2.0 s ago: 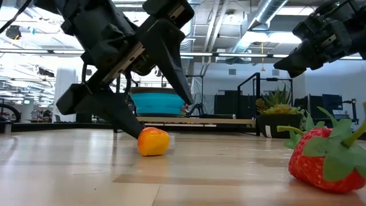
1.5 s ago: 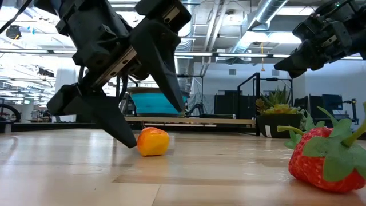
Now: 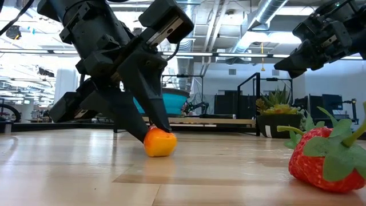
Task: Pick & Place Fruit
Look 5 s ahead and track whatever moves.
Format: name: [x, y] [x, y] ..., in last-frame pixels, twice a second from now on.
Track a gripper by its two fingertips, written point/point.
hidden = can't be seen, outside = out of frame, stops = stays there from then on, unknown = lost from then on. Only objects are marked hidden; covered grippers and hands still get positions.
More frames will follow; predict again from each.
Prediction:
yellow-orange toy fruit: [160, 141] [176, 73] [192, 4] [176, 35] [161, 58] [152, 72] hidden hidden hidden hidden hidden
robot's left gripper: [153, 140]/[164, 132] [168, 83]/[178, 72] [189, 11]/[192, 2] [174, 34]/[177, 31] [148, 69]/[151, 68] [147, 68]/[156, 65] [155, 59]/[165, 56] [168, 49]/[172, 47] [170, 38]/[170, 38] [154, 44]/[154, 44] [152, 39]/[152, 39]
robot's right gripper: [274, 67]/[274, 67] [274, 67]/[274, 67] [274, 67]/[274, 67] [268, 64]/[268, 64] [267, 64]/[267, 64] [267, 64]/[267, 64] [267, 64]/[267, 64] [267, 64]/[267, 64] [267, 64]/[267, 64] [265, 59]/[265, 59] [265, 60]/[265, 60]

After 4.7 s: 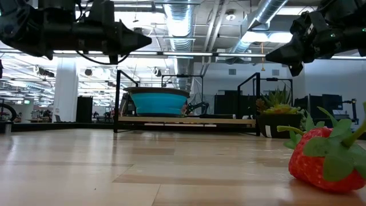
robot's right gripper: [265, 58]/[265, 58] [264, 58]/[264, 58] [263, 53]/[263, 53] [263, 50]/[263, 50] [264, 51]/[264, 51] [266, 60]/[266, 60] [266, 58]/[266, 58] [267, 56]/[267, 56] [291, 57]/[291, 57] outside outside

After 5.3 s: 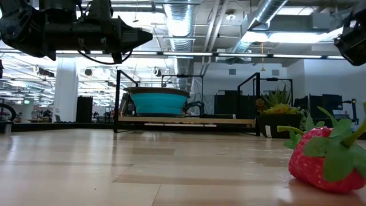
red-orange toy fruit with stem: hidden hidden hidden hidden hidden hidden hidden [355, 102] [322, 84] [275, 66] [233, 57]
robot's right gripper: outside outside outside outside outside outside outside outside [325, 85]/[332, 90] [267, 79]/[270, 82] [220, 64]/[221, 67]

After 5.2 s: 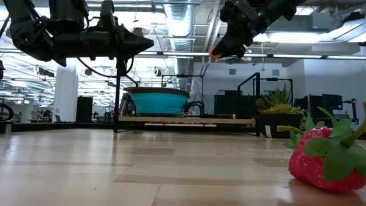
red-orange toy fruit with stem: [216, 53] [202, 29] [200, 23] [199, 21] [199, 22] [200, 23] [200, 24] [201, 25] [201, 26] [193, 33] [199, 31]
robot's left gripper: [154, 43]/[154, 43] [160, 37]/[159, 21] [167, 27]/[166, 7] [186, 32]/[186, 16] [187, 28]/[188, 15] [186, 30]/[187, 17] [193, 32]/[195, 19] [199, 30]/[200, 16] [199, 31]/[201, 18] [199, 29]/[201, 17] [199, 34]/[201, 21]
robot's right gripper: [212, 54]/[212, 58] [198, 30]/[198, 33] [195, 25]/[195, 26] [195, 22]/[195, 25] [196, 25]/[195, 27] [196, 24]/[195, 27] [196, 25]/[195, 27] [197, 28]/[196, 29] [198, 27]/[196, 29] [190, 34]/[188, 36] [198, 30]/[197, 32]

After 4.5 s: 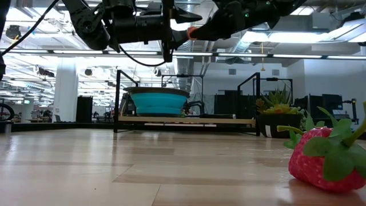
red-orange toy fruit with stem: [193, 33] [199, 31] [201, 31] [201, 32] [201, 32] [201, 33] [201, 39] [202, 63] [196, 108] [192, 130] [192, 130]
robot's left gripper: [199, 29]/[201, 17] [199, 34]/[201, 21] [200, 42]/[204, 24] [203, 37]/[206, 23] [204, 36]/[206, 26] [204, 37]/[207, 26] [204, 37]/[206, 27] [204, 43]/[207, 34] [205, 43]/[205, 39] [201, 51]/[201, 51] [182, 62]/[182, 62]
robot's right gripper: [190, 34]/[188, 36] [198, 30]/[197, 32] [197, 32]/[197, 34] [198, 33]/[197, 35] [198, 33]/[197, 35] [198, 33]/[197, 35] [199, 35]/[197, 38] [208, 35]/[208, 36] [223, 45]/[222, 49] [240, 54]/[235, 61] [241, 47]/[241, 47]

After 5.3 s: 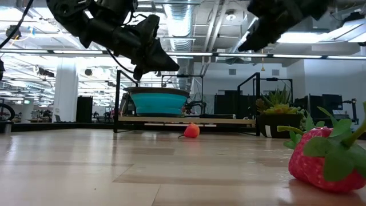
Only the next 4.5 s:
red-orange toy fruit with stem: [192, 130] [192, 130] [192, 130] [192, 130] [192, 130] [192, 130] [192, 130] [192, 130] [195, 125] [195, 84]
robot's left gripper: [178, 68]/[179, 68] [176, 71]/[176, 71] [176, 71]/[177, 71] [174, 74]/[180, 66] [178, 78]/[183, 70] [177, 123]/[183, 123] [187, 134]/[193, 136] [192, 135]/[198, 137] [194, 134]/[198, 135] [203, 91]/[206, 88]
robot's right gripper: [237, 48]/[237, 48] [256, 26]/[256, 26] [284, 10]/[284, 10] [290, 10]/[290, 10] stops

